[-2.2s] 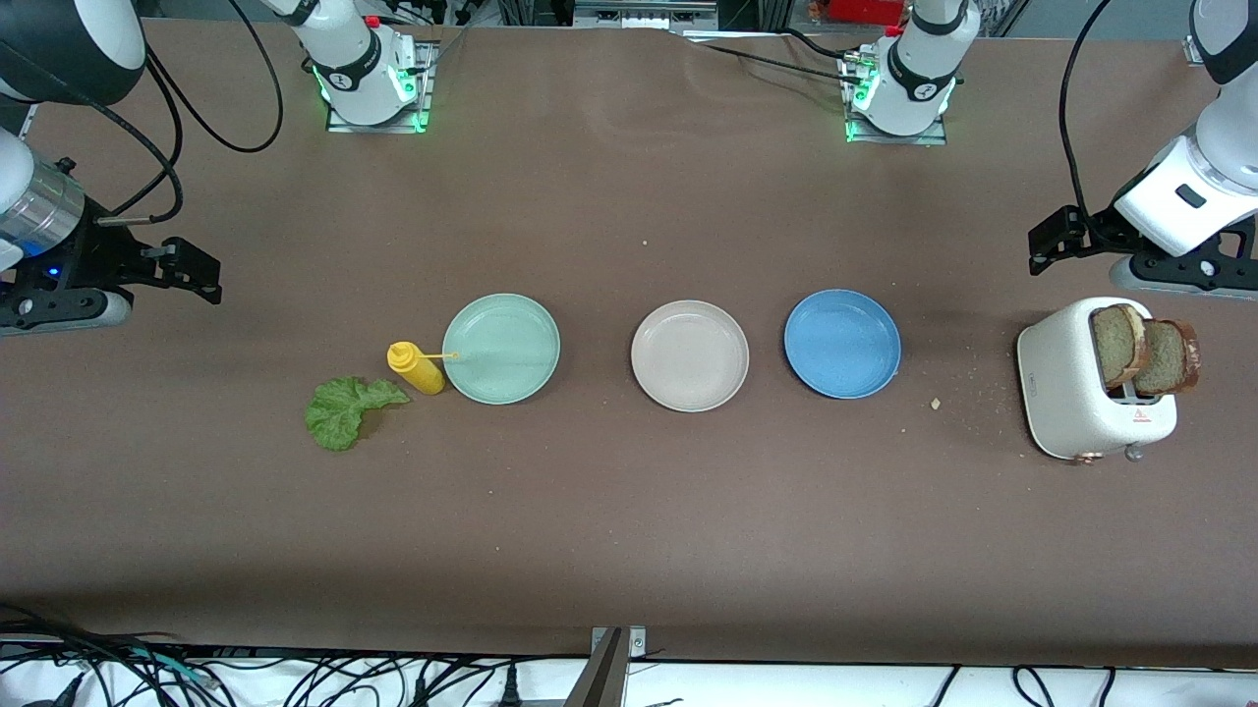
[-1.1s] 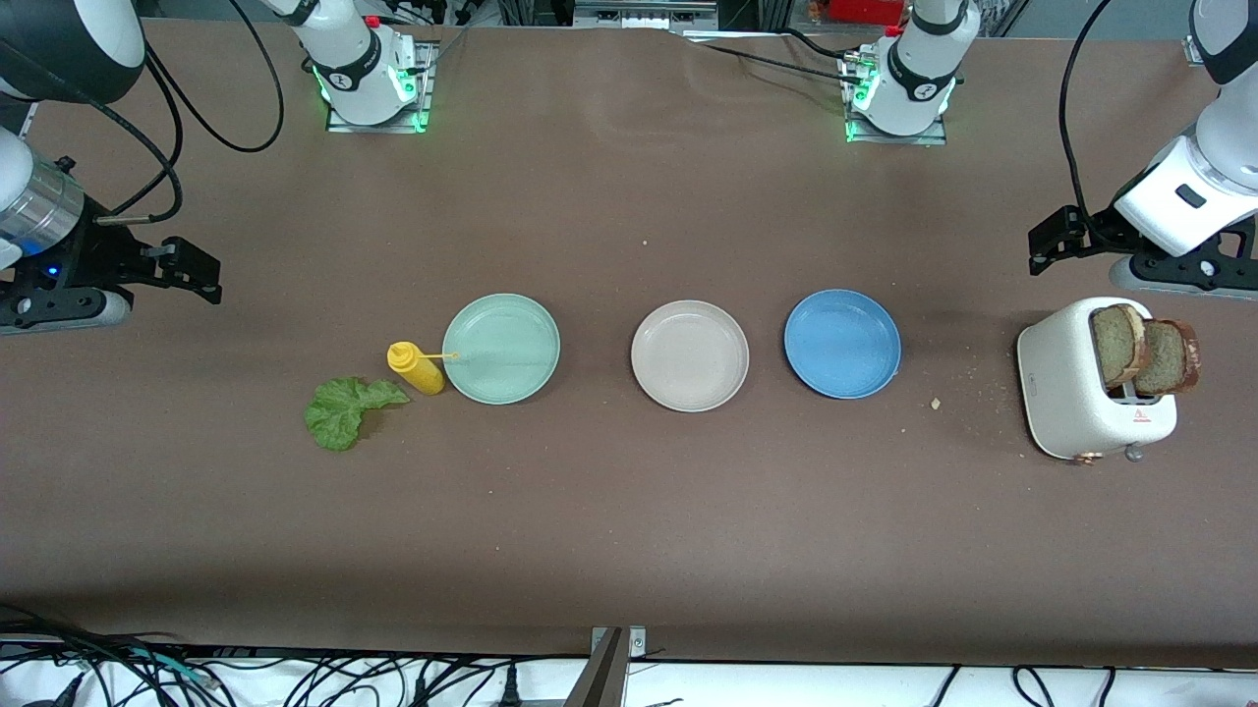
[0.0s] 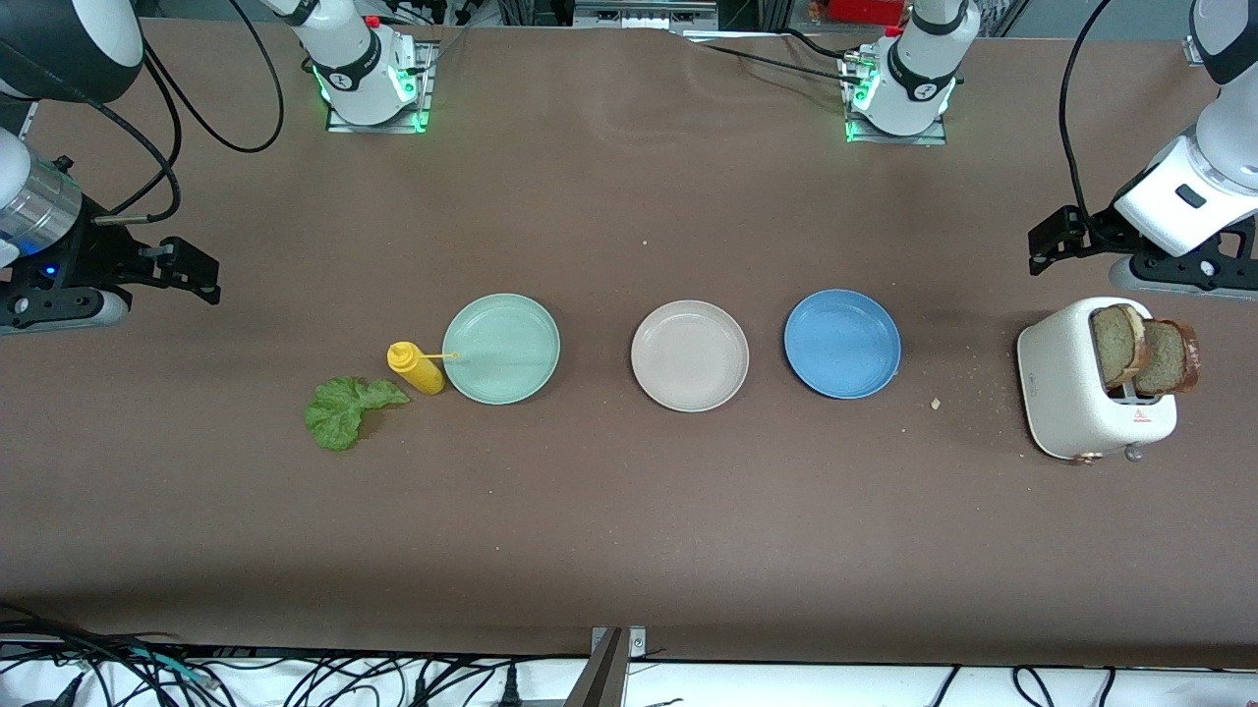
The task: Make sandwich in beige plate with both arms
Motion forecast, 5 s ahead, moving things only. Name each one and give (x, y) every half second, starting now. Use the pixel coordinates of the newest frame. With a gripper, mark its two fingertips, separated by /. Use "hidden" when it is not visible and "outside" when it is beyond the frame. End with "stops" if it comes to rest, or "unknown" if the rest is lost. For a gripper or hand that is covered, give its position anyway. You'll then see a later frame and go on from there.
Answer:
robot's left gripper: (1035, 267)/(1114, 275) (1035, 267)/(1114, 275) (1035, 267)/(1114, 275) (1033, 267)/(1112, 274) (1037, 268)/(1116, 275) (1037, 268)/(1116, 275) (1037, 269)/(1115, 276) (1044, 270)/(1123, 276) (1090, 290)/(1162, 288) (1115, 325)/(1187, 325) (1102, 336)/(1169, 339)

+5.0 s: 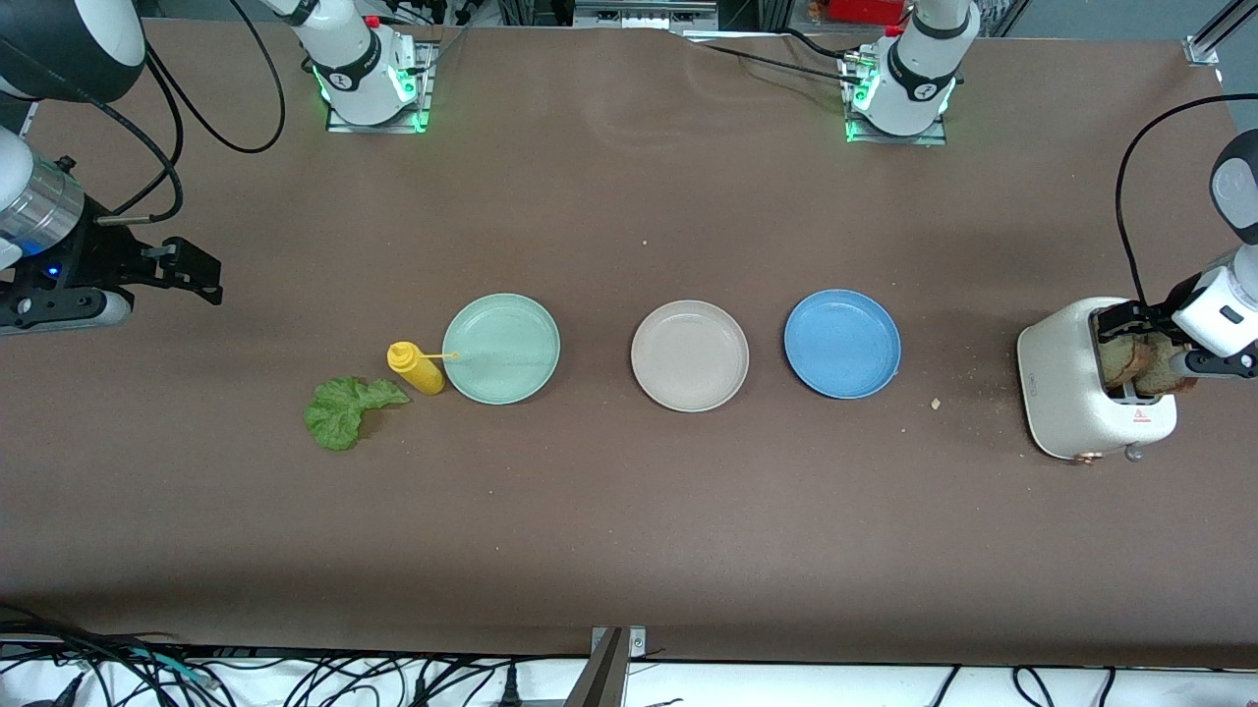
bread slice: (1122, 350) (1121, 348) (1124, 344) (1123, 337) (1061, 334) (935, 330) (809, 329) (732, 339) (689, 348) stops
robot's left gripper: (1102, 336)/(1169, 339) (1100, 336)/(1144, 338) (1134, 330)/(1143, 331) (1164, 315)/(1170, 316) (1102, 308)/(1109, 309) (950, 306)/(955, 307) (837, 323)/(840, 324) (726, 332)/(729, 333) (706, 345)/(709, 346) (702, 350)/(715, 352) (746, 361)/(781, 372)

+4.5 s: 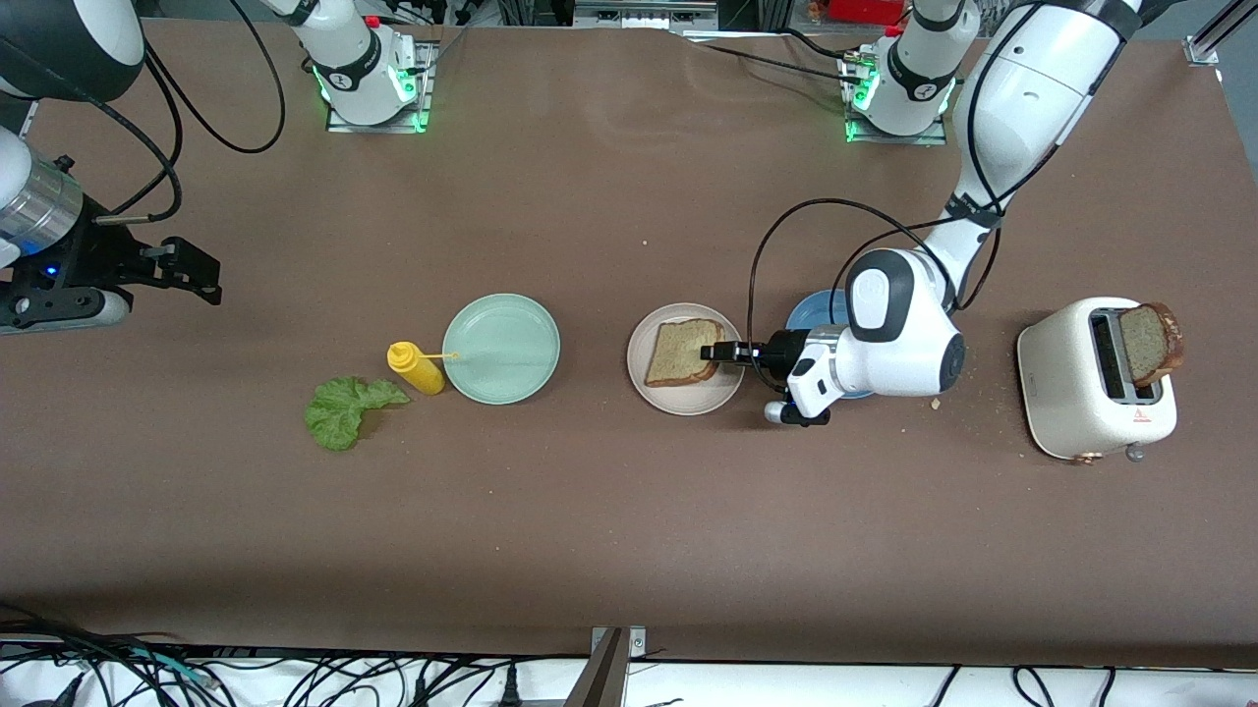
robot's left gripper: (703, 351)/(718, 353) (752, 362)/(788, 373) (865, 367)/(913, 387) (976, 321)/(1041, 346) (1024, 287)/(1104, 308) (1018, 243)/(1099, 258) (1014, 238)/(1093, 252) stops
robot's right gripper: (132, 304)/(213, 298) (132, 304)/(213, 298) (134, 304)/(216, 297) (138, 306)/(219, 299) (164, 310)/(241, 295) (220, 341)/(283, 310) (279, 377)/(316, 320) (318, 379)/(333, 320) (350, 383)/(354, 329) (397, 389)/(400, 337) (421, 394)/(424, 344)

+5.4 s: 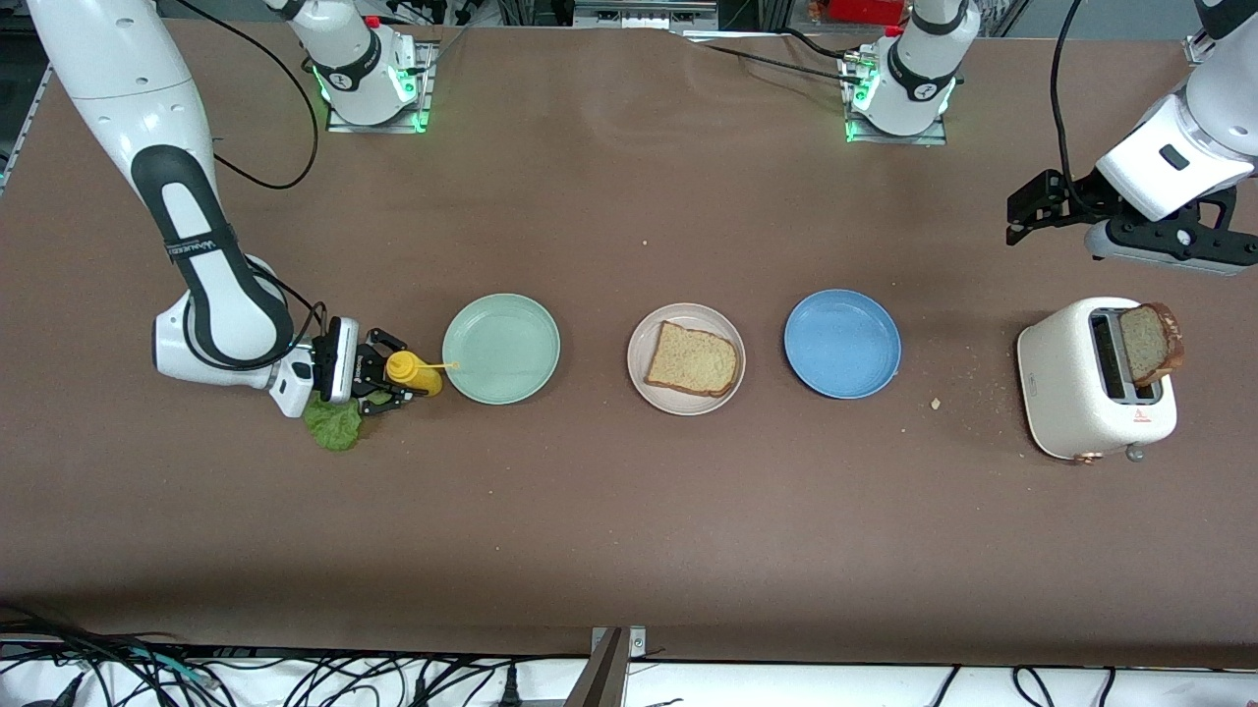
yellow mustard bottle: (413, 373) (460, 353) (508, 332) (571, 313) (543, 335) (554, 335) (574, 330) (578, 333) (561, 340) (535, 350) (502, 359)
robot's right gripper: (423, 390)/(426, 366) (397, 375)/(399, 362) (465, 345)/(468, 334) (531, 320)/(534, 310) (523, 343)/(526, 334) (540, 345)/(543, 337) (555, 335)/(558, 327) (559, 338)/(561, 330) (544, 343)/(547, 335) (534, 351)/(536, 342) (476, 362)/(479, 351)

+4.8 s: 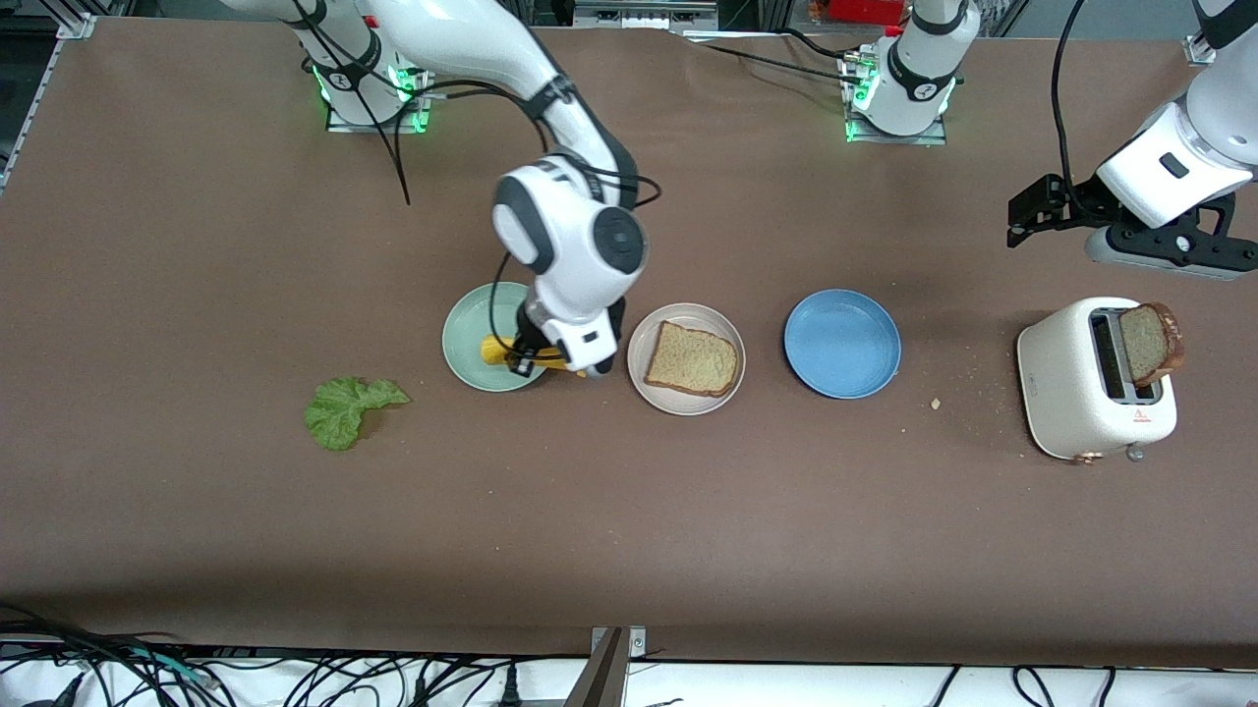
yellow mustard bottle: (521, 355) (479, 364) (414, 372) (398, 372) (408, 368) (419, 363) stops
lettuce leaf: (350, 410) (350, 410) (350, 410) (350, 410) (350, 410) (350, 410) (350, 410) (351, 410) (356, 406) (356, 401) (336, 374)
robot's right gripper: (509, 359)/(512, 349) (435, 373)/(438, 361) (398, 380)/(398, 368) (408, 378)/(406, 367) (429, 369)/(427, 359) (432, 368)/(430, 358) (406, 397)/(399, 355) (351, 427)/(343, 375) (359, 428)/(353, 381) (360, 416)/(358, 396) (325, 386)/(324, 385)

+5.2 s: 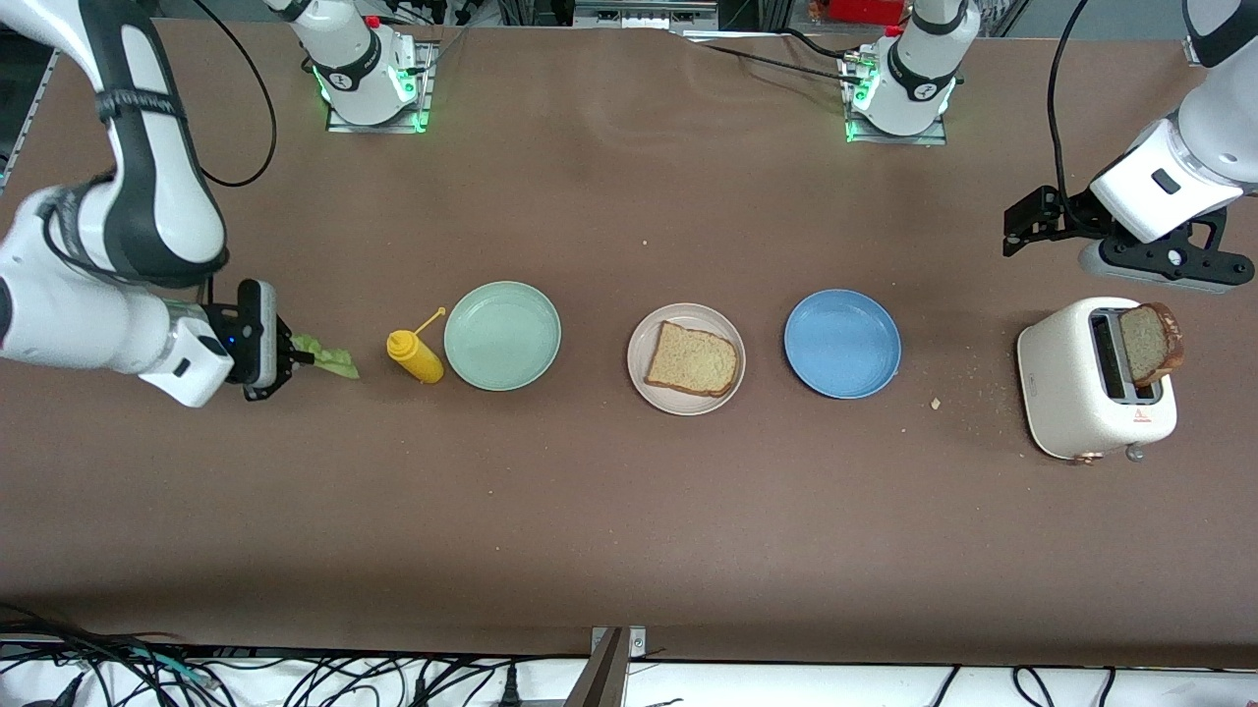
lettuce leaf: (320, 355) (363, 315) (506, 300) (620, 307) (705, 344) (710, 351) (709, 360) (703, 365) (694, 362) stops
robot's left gripper: (1009, 248)/(1085, 262) (1009, 248)/(1085, 262) (1008, 249)/(1085, 262) (1008, 249)/(1085, 263) (1007, 251)/(1083, 264) (1006, 251)/(1083, 264) (1005, 251)/(1081, 264) (1005, 251)/(1081, 265) (1005, 253)/(1082, 267) (1034, 276)/(1110, 283) (1128, 324)/(1202, 321)
robot's right gripper: (307, 361)/(307, 360) (344, 320)/(344, 319) (503, 292)/(503, 291) (641, 304)/(641, 303) (714, 328)/(715, 327) (711, 336)/(712, 335) (709, 358)/(710, 358) (699, 373)/(707, 366) (649, 397)/(683, 363) (489, 398)/(541, 361) (264, 368)/(326, 337)

